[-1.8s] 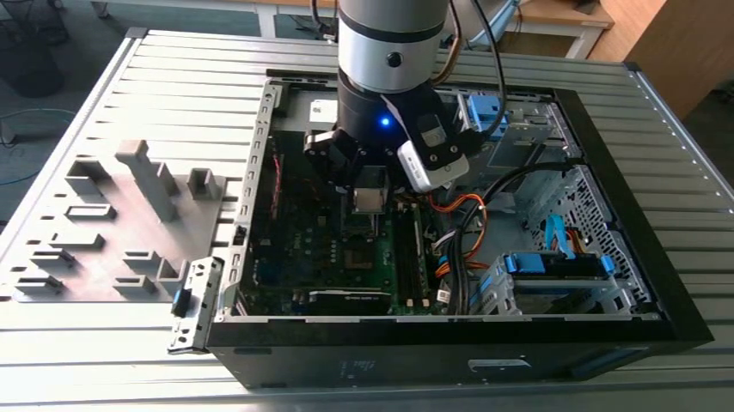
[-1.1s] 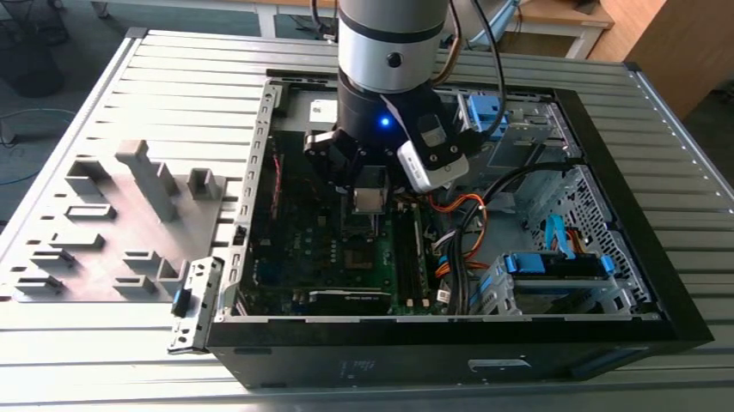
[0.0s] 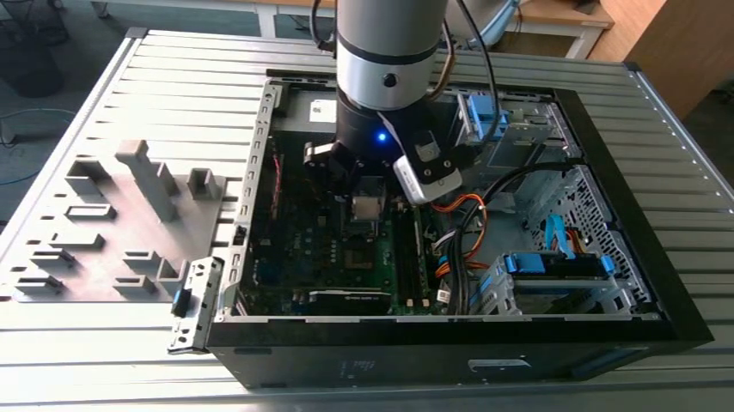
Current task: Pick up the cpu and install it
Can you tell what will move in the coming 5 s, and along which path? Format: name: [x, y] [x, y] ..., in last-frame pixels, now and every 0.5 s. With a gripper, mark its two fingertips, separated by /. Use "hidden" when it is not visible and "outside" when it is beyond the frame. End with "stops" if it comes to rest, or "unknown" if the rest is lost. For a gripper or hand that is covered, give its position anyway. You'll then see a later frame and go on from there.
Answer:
square silver CPU: [366, 208] [364, 212] [363, 216] [361, 220] [361, 224] [360, 227] [360, 231] [359, 234] [358, 236] [357, 240] [357, 245]
gripper: [384, 212]/[354, 212] [383, 216]/[353, 216] [381, 220]/[352, 221] [380, 224]/[351, 224] [379, 228]/[350, 228] [378, 230]/[350, 231] [377, 233]/[349, 234] [376, 236]/[349, 237] [375, 238]/[348, 239] [375, 241]/[347, 242] [375, 247]/[347, 248]

